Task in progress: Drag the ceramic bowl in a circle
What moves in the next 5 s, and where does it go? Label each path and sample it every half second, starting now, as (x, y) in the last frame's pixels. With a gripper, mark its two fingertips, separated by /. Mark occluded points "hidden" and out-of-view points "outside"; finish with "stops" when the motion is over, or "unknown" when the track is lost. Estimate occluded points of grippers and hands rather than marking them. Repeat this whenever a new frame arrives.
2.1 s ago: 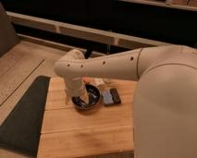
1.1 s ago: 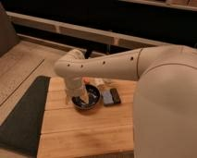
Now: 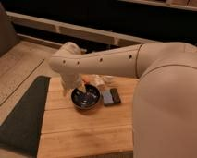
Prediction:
black ceramic bowl: (86, 97) (86, 97) (86, 97) (86, 97) (86, 97) (86, 97) (86, 97) (86, 97) (80, 97) (74, 97) (80, 102)
robot's right gripper: (66, 97)/(85, 93) (63, 81)/(80, 73) (63, 85)/(79, 78) (64, 92)/(79, 85) (65, 93)/(80, 86) (63, 97)/(77, 89) (63, 102)/(76, 94) (67, 106)/(76, 101) (66, 102)/(67, 101) (60, 107)/(61, 106) (67, 112)/(68, 111)

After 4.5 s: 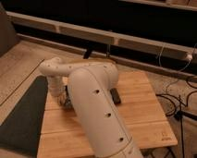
black ceramic bowl: (74, 97) (80, 102) (87, 100) hidden hidden (76, 98) (84, 100) hidden hidden (77, 96) (87, 97)
robot's right gripper: (60, 107)/(61, 106) (67, 112)/(68, 111) (77, 105)/(78, 104) (76, 96)/(77, 96) (63, 98)/(64, 98) (61, 107)/(62, 107) (71, 108)/(72, 108) (74, 100)/(75, 99) (62, 100)/(63, 99) (63, 106)/(64, 105) (72, 105)/(73, 105)

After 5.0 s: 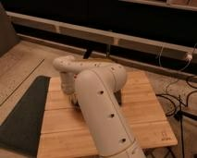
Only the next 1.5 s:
robot's right gripper: (72, 105)/(73, 105) (65, 107)/(74, 101) (65, 111)/(80, 100) (56, 105)/(71, 94)

